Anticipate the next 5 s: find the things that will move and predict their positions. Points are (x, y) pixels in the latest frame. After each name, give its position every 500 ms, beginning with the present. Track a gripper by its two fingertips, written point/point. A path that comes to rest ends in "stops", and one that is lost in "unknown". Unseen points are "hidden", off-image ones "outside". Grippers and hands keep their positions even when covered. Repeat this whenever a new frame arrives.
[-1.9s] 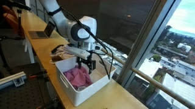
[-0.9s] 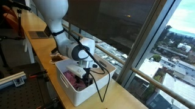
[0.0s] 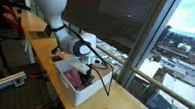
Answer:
pink cloth: (77, 79) (77, 79) (77, 79) (77, 79) (77, 80) (78, 81) (79, 81) (82, 80) (84, 72) (85, 49) (80, 31)
cream white cloth: (81, 87) (81, 87) hidden hidden hidden hidden hidden hidden (81, 79) (82, 53) (77, 33)
gripper: (86, 86)/(83, 85) (85, 86)/(85, 86) (87, 86)/(82, 83) (86, 85)/(77, 80) (82, 91)/(73, 85) (81, 97)/(75, 92) (81, 96)/(79, 94) (82, 95)/(82, 95) (86, 81)/(86, 81) (91, 53)/(91, 53) (79, 30)/(78, 30)

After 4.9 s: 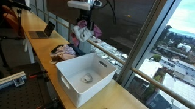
pink cloth: (86, 31) (64, 31) (56, 40) (53, 49) stops
cream white cloth: (82, 33) (61, 32) (55, 43) (52, 54) stops
small grey sock: (87, 78) (87, 78) (87, 78) (87, 78) (87, 78) (87, 78) (87, 78) (87, 78) (87, 78) (88, 78) (87, 73)
gripper: (84, 33)/(84, 33) (62, 31)/(62, 31) (55, 39)/(53, 38) (67, 37)/(60, 35) (82, 39)/(73, 36) (96, 45)/(86, 42) (102, 54)/(92, 51) (96, 70)/(87, 65) (93, 79)/(84, 75) (92, 82)/(87, 79) (89, 77)/(88, 77)

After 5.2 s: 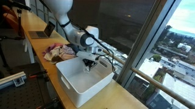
small grey sock: (87, 69) (87, 46) (72, 33) (71, 38) (71, 43) (70, 47) stops
gripper: (89, 71)/(88, 71) (91, 46)/(90, 46) (76, 35)/(75, 35) (73, 37)/(73, 37) (74, 42)/(68, 42) (75, 38)/(66, 38) (74, 34)/(64, 33) (73, 32)/(63, 30) (76, 38)/(66, 36) (72, 45)/(63, 42) (71, 48)/(63, 45)

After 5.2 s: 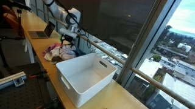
small grey sock: (70, 47) (69, 49) (68, 51) (68, 50) (72, 42) (87, 20) (101, 1) hidden hidden hidden hidden
lavender checkered garment: (66, 51) (65, 52) (65, 53) (65, 52) (66, 48) (78, 37) (88, 27) (96, 23) (103, 20) (107, 24) (110, 27)
gripper: (71, 48)/(62, 45) (69, 54)/(61, 50) (67, 57)/(60, 54) (66, 54)/(64, 53) (68, 44)/(67, 43) (82, 25)/(80, 25) outside outside outside outside outside

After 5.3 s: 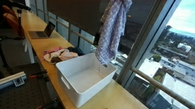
small grey sock: hidden hidden (127, 13) (117, 23) (104, 33) (97, 44) (96, 59) (96, 75) (95, 80) stops
lavender checkered garment: (113, 30) (111, 36) (108, 42) (100, 50) (89, 57) (82, 64) (81, 70) (80, 77) (80, 79) stops
gripper: outside outside (122, 13)/(119, 12) (111, 26)/(109, 25) (95, 34)/(93, 33) (90, 41)/(86, 39) (93, 41)/(83, 36) (89, 34)/(78, 30) (76, 35)/(65, 33) (65, 44)/(54, 42) (63, 48)/(52, 47)

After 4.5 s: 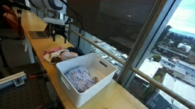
pink cloth: (55, 52) (55, 52) (55, 52) (55, 53) (54, 54) (54, 54) (54, 55) (56, 55) (57, 56) stops
cream white cloth: (54, 56) (54, 56) (54, 56) (54, 56) (54, 56) (54, 57) (58, 54) (66, 46) (74, 38) (86, 29) (93, 27)
pale peach cloth: (68, 55) (68, 55) (68, 55) (68, 56) (68, 56) (68, 56) (71, 54) (77, 47) (83, 41) (96, 34) (103, 33)
gripper: (65, 43)/(55, 41) (63, 48)/(52, 47) (65, 48)/(55, 48) (66, 53)/(57, 52) (66, 56)/(57, 55) (65, 57)/(60, 57) (64, 56)/(64, 56) (67, 48)/(66, 48) (77, 30)/(76, 30) (98, 10)/(97, 10) (107, 7)/(105, 7)

